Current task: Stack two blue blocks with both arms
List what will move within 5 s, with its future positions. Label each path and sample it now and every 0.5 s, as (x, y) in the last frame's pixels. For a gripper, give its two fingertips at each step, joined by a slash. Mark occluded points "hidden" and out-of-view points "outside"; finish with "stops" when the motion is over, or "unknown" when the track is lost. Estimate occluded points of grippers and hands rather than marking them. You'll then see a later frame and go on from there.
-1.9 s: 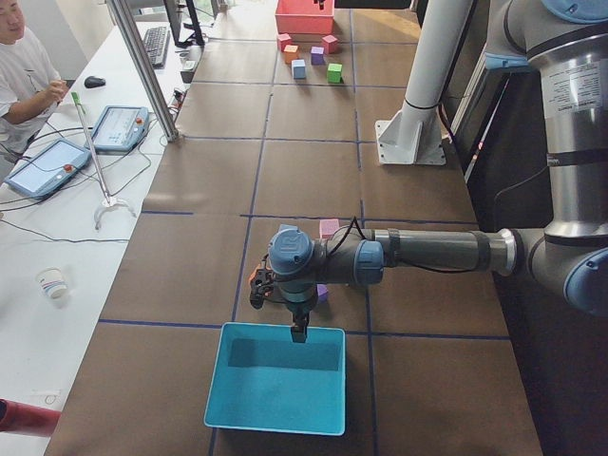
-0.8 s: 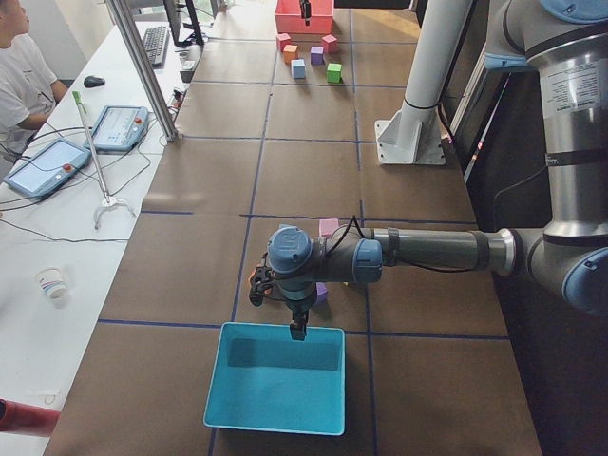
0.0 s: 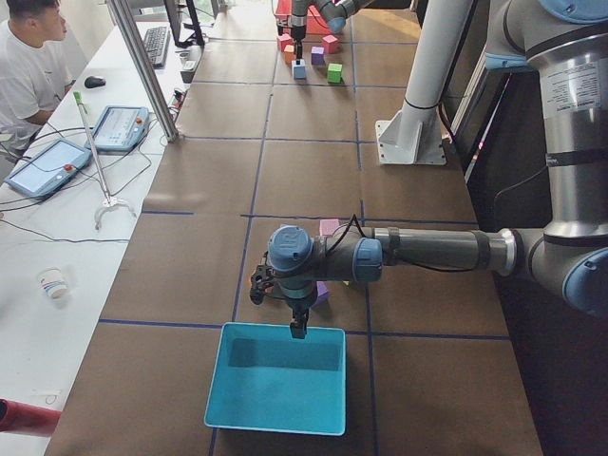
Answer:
light blue block: (298, 69) (295, 78) (291, 87) (287, 95) (287, 110) (288, 126) (288, 139) stops
left gripper: (297, 337)/(299, 330) (297, 337)/(299, 330) (297, 337)/(299, 330) (297, 337)/(299, 330) (295, 335)/(297, 327) (292, 332)/(295, 324) (285, 325)/(288, 318) (262, 281)/(266, 273) (256, 255)/(260, 247) (265, 249)/(269, 241) (274, 244)/(277, 236)
right gripper: (298, 65)/(298, 59) (295, 76)/(295, 70) (291, 88)/(291, 81) (288, 100)/(288, 92) (286, 112)/(286, 105) (283, 125)/(284, 118) (278, 127)/(279, 121) (273, 76)/(273, 70) (277, 44)/(276, 39) (288, 32)/(286, 26) (298, 19)/(296, 14)

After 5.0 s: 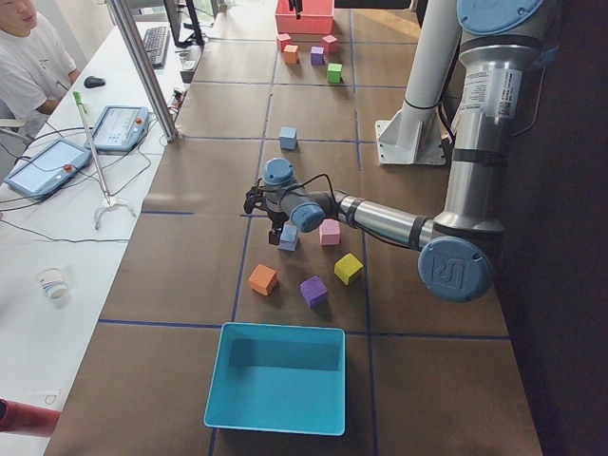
light blue block: (288, 237) (288, 237) (288, 203) (288, 164) (288, 125) (291, 120) (291, 122) (289, 123) stops
left gripper: (274, 244)/(277, 236) (280, 247)/(283, 236) (281, 211)/(283, 201) (281, 171)/(283, 162) (282, 131)/(283, 123) (287, 124)/(288, 117) (287, 126)/(288, 118) (285, 128)/(285, 120) (282, 130)/(283, 121) (282, 127)/(283, 119) (282, 123)/(283, 116)

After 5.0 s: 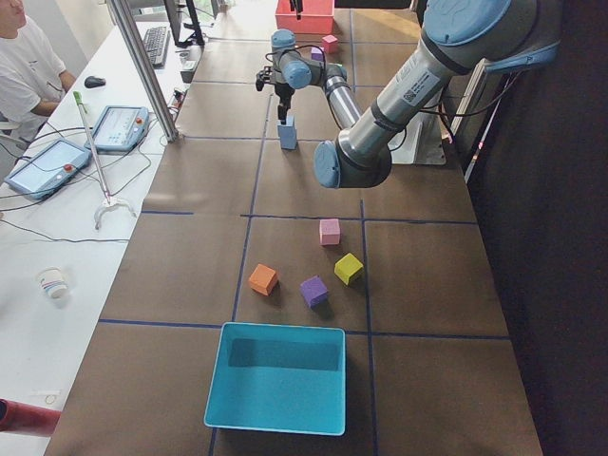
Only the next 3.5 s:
left gripper: (282, 123)/(283, 116) (269, 180)/(272, 173) (256, 237)/(261, 230) (243, 293)/(250, 287) (278, 350)/(283, 343) (286, 360)/(291, 353) (289, 361)/(293, 353) (292, 361)/(295, 353)
right gripper: (299, 19)/(296, 14) (306, 14)/(303, 10) (314, 10)/(310, 6) (321, 5)/(317, 2) outside outside outside outside

